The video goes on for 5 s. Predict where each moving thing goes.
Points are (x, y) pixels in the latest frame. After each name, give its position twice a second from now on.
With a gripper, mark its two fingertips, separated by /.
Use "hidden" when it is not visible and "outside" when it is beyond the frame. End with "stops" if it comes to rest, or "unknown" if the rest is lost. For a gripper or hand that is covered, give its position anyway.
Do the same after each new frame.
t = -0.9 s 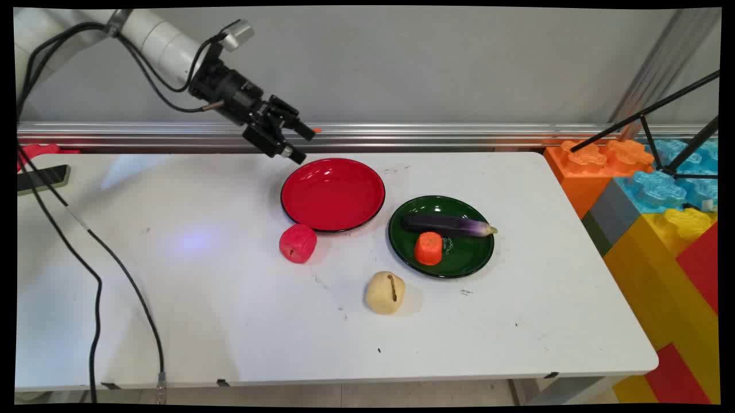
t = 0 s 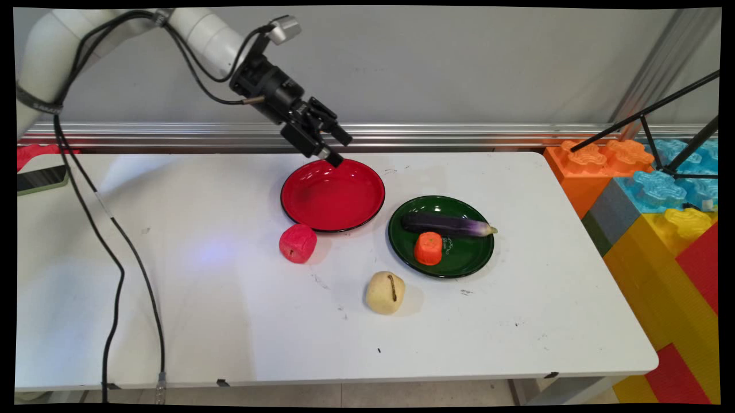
robot gripper: (339, 163)/(349, 141) (358, 172)/(367, 150) (386, 190)/(394, 168) (407, 206)/(414, 181) (421, 218)/(426, 192) (431, 227)/(435, 202) (441, 234)/(443, 207) (446, 235)/(450, 209) (448, 234)/(452, 209) (446, 229)/(449, 212) (444, 226)/(448, 211)

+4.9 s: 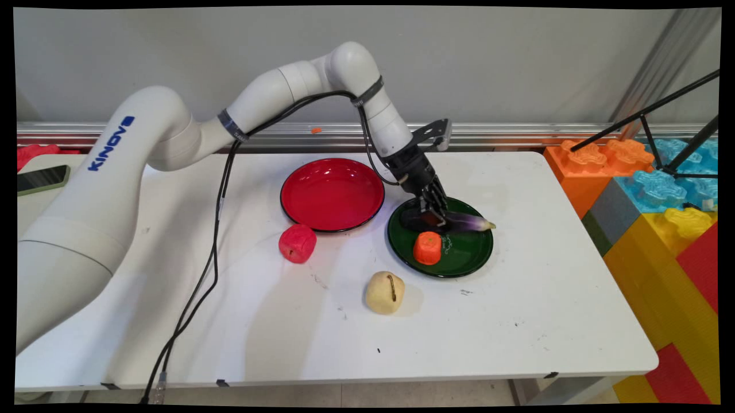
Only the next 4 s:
purple eggplant: (444, 220) (443, 213) (441, 196) (399, 202) (358, 216) (319, 235) (299, 253) (294, 269) (289, 286)
robot gripper: (444, 227)/(448, 212) (443, 220)/(447, 205) (441, 204)/(446, 189) (399, 210)/(405, 195) (356, 223)/(363, 207) (316, 243)/(324, 227) (296, 260)/(305, 244) (290, 273)/(301, 257) (284, 287)/(297, 271)

